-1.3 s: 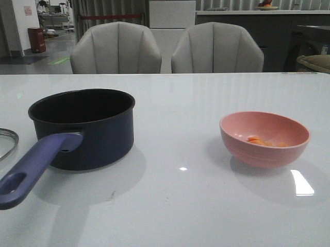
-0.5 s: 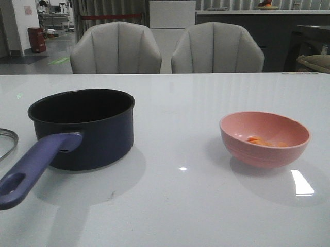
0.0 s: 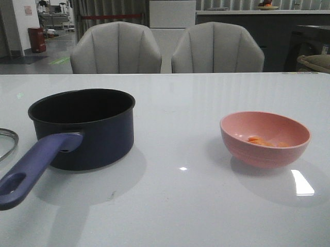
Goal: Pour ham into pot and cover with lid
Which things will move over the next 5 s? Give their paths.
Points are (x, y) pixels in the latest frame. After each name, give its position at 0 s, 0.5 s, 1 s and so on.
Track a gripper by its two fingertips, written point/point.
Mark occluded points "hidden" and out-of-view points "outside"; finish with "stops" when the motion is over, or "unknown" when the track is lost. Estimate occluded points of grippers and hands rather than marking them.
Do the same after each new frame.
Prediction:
pink bowl: (265, 139) (263, 138) (262, 137) (261, 135) (204, 84) (151, 37) (116, 18) (102, 36) (87, 54) (77, 55) (69, 38)
orange ham slices: (266, 143) (264, 141) (261, 140) (259, 138) hidden hidden (112, 26) (104, 55) (96, 85) hidden hidden
right gripper: outside outside outside (287, 136)/(301, 139) (231, 80)/(246, 82) (179, 30)/(194, 31) (144, 13)/(158, 14) (122, 46)/(135, 48) (100, 79)/(111, 82) (85, 81)/(97, 86) (73, 55)/(86, 60)

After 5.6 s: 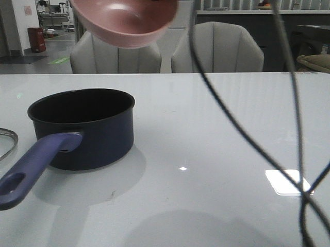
pink bowl: (124, 17) (262, 56) (266, 118) (264, 130) (263, 137) stops
right gripper: (156, 1)/(171, 1) (282, 52)/(298, 54) (286, 113)/(303, 112) (282, 105)/(303, 105) (280, 100)/(303, 100) outside outside outside outside outside outside

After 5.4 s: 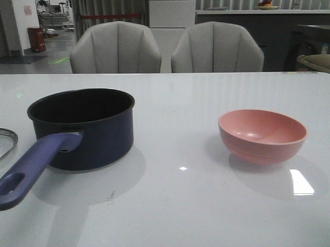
glass lid with blue knob: (6, 144) (6, 144) (6, 144) (5, 142) (6, 140) (6, 126) (8, 84) (41, 82) (74, 90) (80, 95) (81, 98)
left gripper: outside outside outside outside outside outside outside (34, 65)/(75, 72) (51, 70)/(91, 77) (58, 75)/(98, 83) (59, 79)/(99, 88)

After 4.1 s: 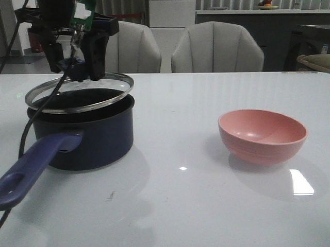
glass lid with blue knob: (79, 92) (80, 95) (81, 99) stops
left gripper: (57, 71)/(96, 79) (58, 75)/(98, 84) (59, 80)/(100, 89) (60, 72)/(100, 81) (32, 35)/(77, 44) (5, 13)/(19, 20) outside outside outside outside outside

